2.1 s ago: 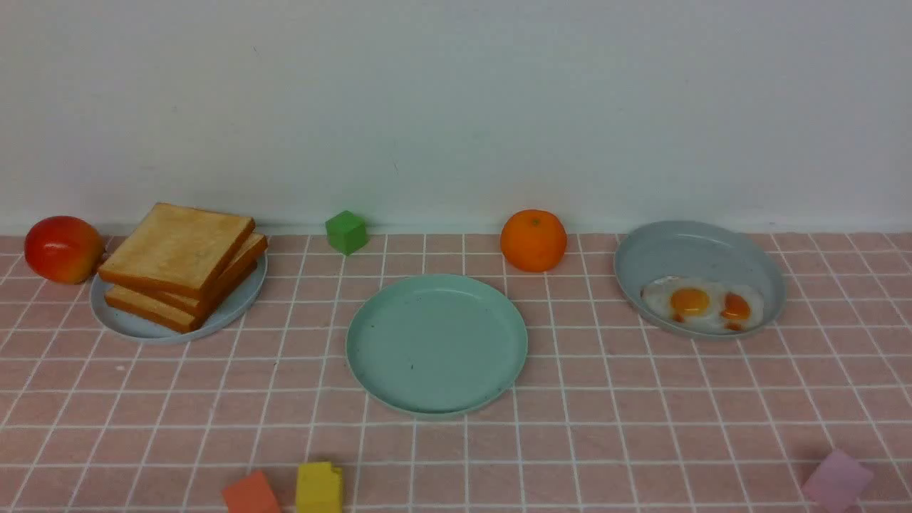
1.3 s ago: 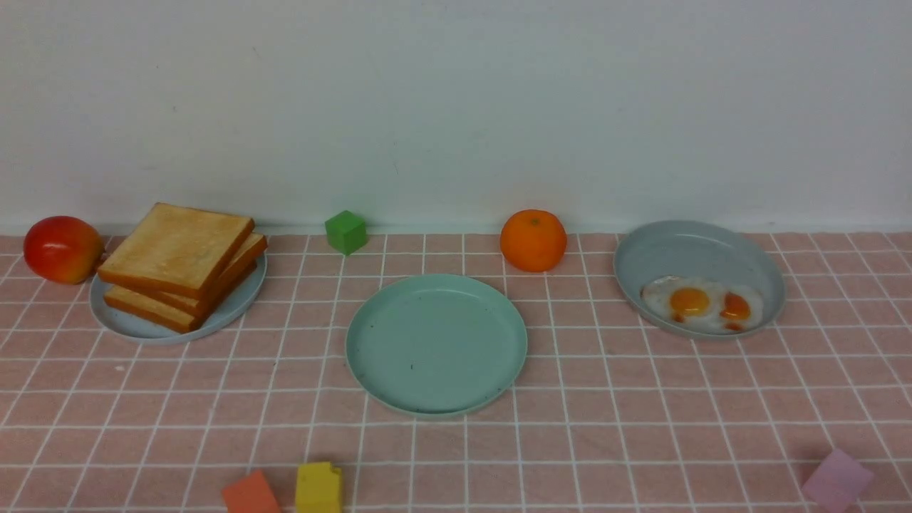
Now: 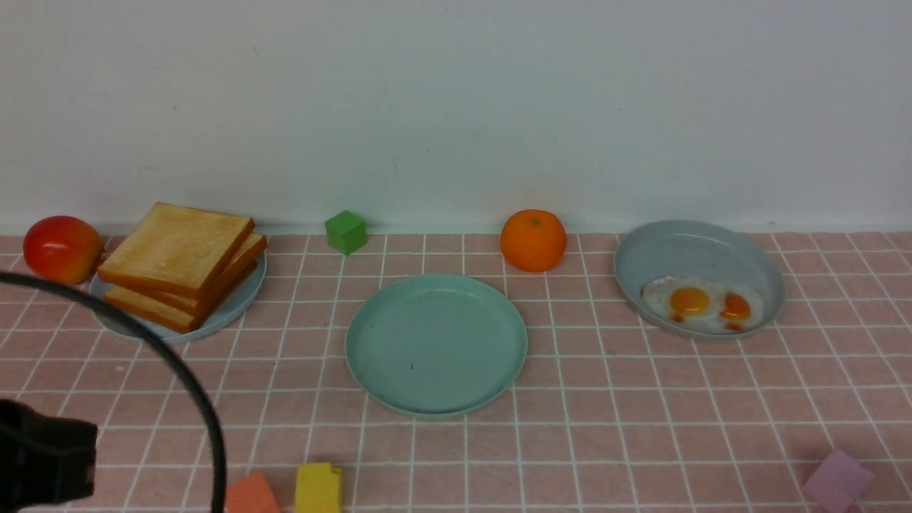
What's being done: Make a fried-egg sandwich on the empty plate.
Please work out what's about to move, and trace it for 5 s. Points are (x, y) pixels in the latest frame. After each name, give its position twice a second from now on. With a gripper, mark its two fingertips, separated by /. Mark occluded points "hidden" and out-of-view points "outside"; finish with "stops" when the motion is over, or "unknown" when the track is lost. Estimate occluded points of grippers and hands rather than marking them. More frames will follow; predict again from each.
slice of toast: (178, 249) (178, 249) (178, 249) (177, 251) (174, 249) (156, 232) (340, 303) (416, 334) (431, 347) (442, 353) (442, 353)
robot's left gripper: (77, 446)/(77, 446) (167, 376)/(167, 376) (215, 247)/(215, 247) (195, 240)/(231, 249) (204, 239)/(235, 250) (201, 231)/(217, 235) (409, 265)/(415, 269) (476, 326)/(481, 331) (468, 322)/(498, 348) (517, 228)/(517, 228) (244, 381)/(244, 381)
robot's right gripper: outside outside outside outside outside outside outside outside outside outside (747, 332)/(760, 327)

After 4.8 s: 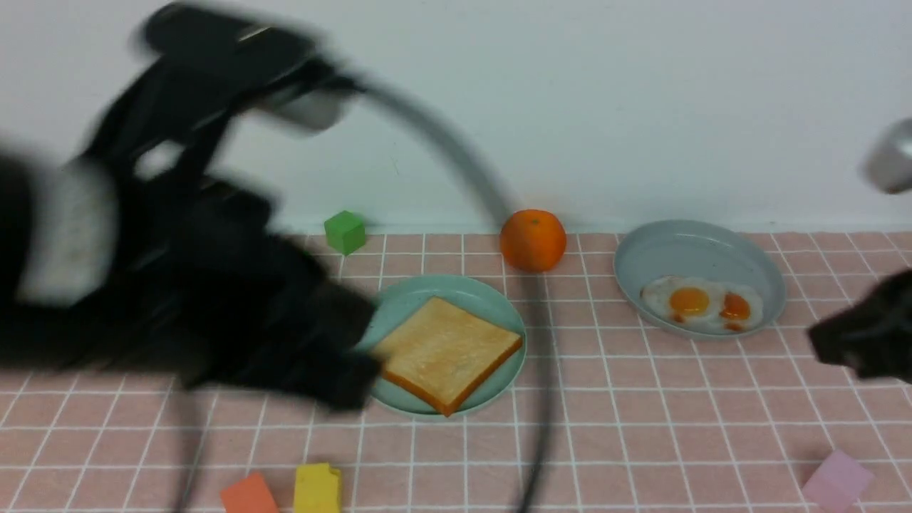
fried egg: (684, 301) (684, 301) (684, 301) (684, 301) (679, 302) (691, 282) (604, 261) (476, 286) (427, 330) (444, 342) (446, 345)
robot's left gripper: (360, 312)/(360, 313) (80, 425)/(80, 425) (132, 392)/(132, 392) (184, 395)/(184, 395) (183, 389)/(184, 389) (180, 384)/(180, 384) (153, 392)/(154, 392) (67, 303)/(67, 303) (65, 301)/(65, 301) (65, 301)/(66, 301) (22, 360)/(25, 361)
robot's right gripper: (819, 346)/(833, 339) (719, 302)/(743, 304) (704, 268)/(733, 274) (699, 282)/(728, 287) (697, 287)/(717, 291) (710, 256)/(717, 257) (720, 189)/(728, 190) (472, 266)/(478, 267) (449, 298)/(454, 300) (470, 314)/(484, 319) (536, 268)/(559, 266)

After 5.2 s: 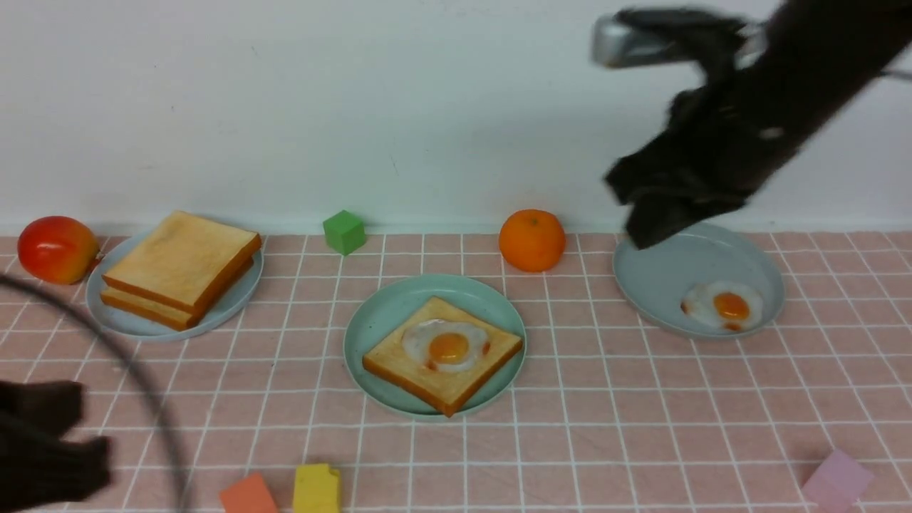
slice of toast: (184, 261) (184, 261) (184, 261) (184, 261) (183, 261) (182, 251) (195, 204) (435, 318) (436, 328) stops
robot's left gripper: (66, 402)/(66, 402) (209, 324)/(209, 324) (181, 267)/(198, 269) (188, 271)/(224, 284) (198, 281)/(212, 287) (194, 276)/(194, 276) (222, 218)/(222, 218) (447, 340)/(448, 341) (453, 355)/(454, 356) (446, 360)/(464, 378) (452, 265)/(487, 288)
robot's right gripper: (636, 235)/(640, 233) (816, 297)/(818, 296) (877, 314)/(880, 312) (886, 305)/(889, 302) (885, 308)/(889, 304) (884, 316)/(890, 310) (911, 307)/outside outside outside stops

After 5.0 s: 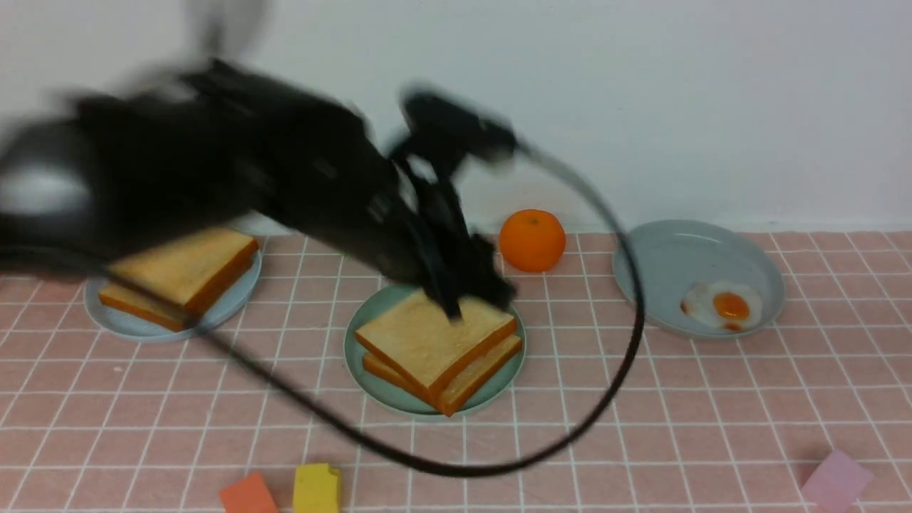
robot's left gripper: (452, 265)/(487, 288) (208, 310)/(208, 310) (163, 467)/(164, 467) (167, 477)/(167, 477) (167, 478)/(167, 478) (169, 481)/(169, 481) (168, 481)/(170, 482) (66, 456)/(66, 456) outside stops

